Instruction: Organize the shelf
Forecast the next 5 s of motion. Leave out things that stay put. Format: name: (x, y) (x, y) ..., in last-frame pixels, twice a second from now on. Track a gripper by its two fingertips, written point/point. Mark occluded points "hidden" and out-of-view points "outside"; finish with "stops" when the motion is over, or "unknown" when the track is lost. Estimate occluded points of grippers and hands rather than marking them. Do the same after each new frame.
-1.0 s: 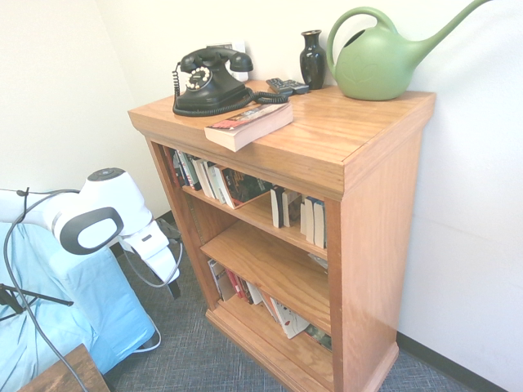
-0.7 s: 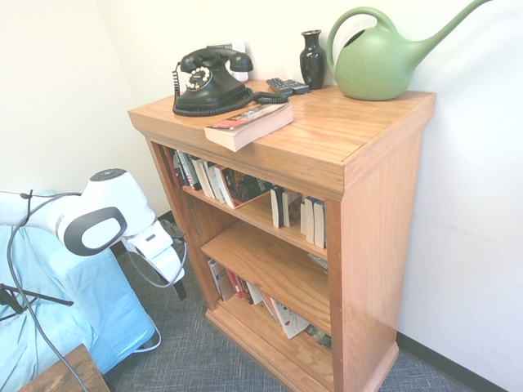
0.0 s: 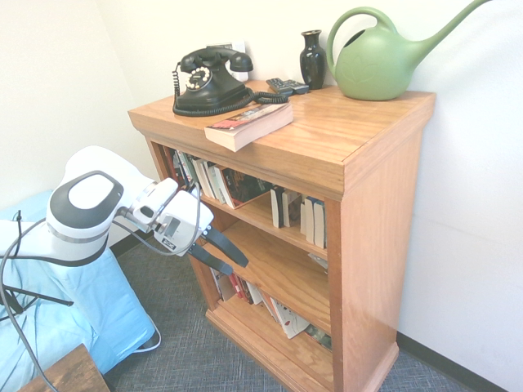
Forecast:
thick paperback book with red and black cover: (249, 124) (249, 124) (249, 124) (249, 124) (249, 124) (249, 124) (248, 121) (245, 120) (218, 120) (196, 147) (187, 194)
gripper: (243, 260)/(230, 269) (233, 170)/(235, 203) (215, 125)/(226, 162) (216, 118)/(225, 154) (225, 112)/(233, 148) (226, 114)/(233, 145) (226, 118)/(230, 134) (229, 126)/(230, 131) (196, 115)/(197, 121) (152, 156)/(151, 159) (159, 206)/(156, 208)

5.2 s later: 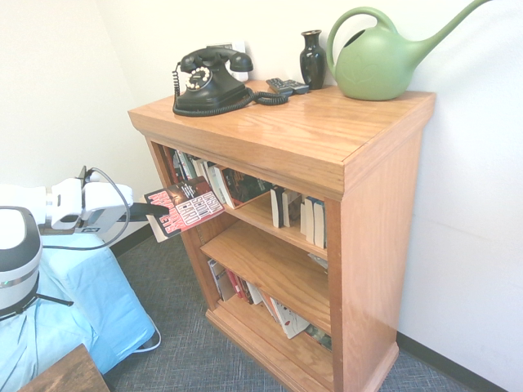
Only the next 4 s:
thick paperback book with red and black cover: (184, 207) (213, 210) (224, 206) (228, 198) (234, 191) (241, 192) stops
gripper: (166, 213)/(163, 215) (202, 212)/(199, 213) (212, 208)/(210, 210) (214, 200)/(211, 201) (218, 198)/(215, 199) (238, 193)/(235, 194) (241, 198)/(237, 198) (235, 203)/(232, 203) (223, 205)/(212, 206)

